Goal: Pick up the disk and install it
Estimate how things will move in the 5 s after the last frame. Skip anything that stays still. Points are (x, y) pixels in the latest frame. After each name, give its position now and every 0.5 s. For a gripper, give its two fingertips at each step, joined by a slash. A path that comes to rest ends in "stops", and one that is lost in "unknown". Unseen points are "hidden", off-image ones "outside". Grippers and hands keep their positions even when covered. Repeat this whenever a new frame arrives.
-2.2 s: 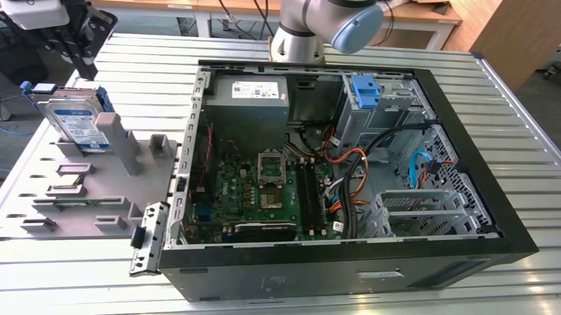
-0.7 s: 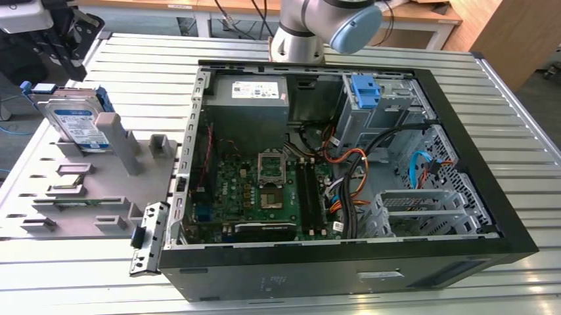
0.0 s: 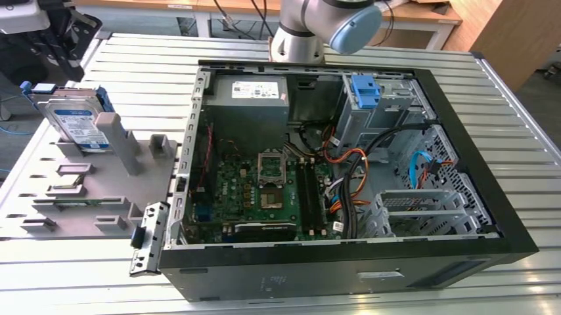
gripper: (80, 82)/(79, 82) (77, 82)/(76, 82) (74, 82)/(73, 82) (71, 82)/(70, 82) (69, 82)/(68, 82) (67, 83)/(67, 83) (65, 83)/(64, 83) stops

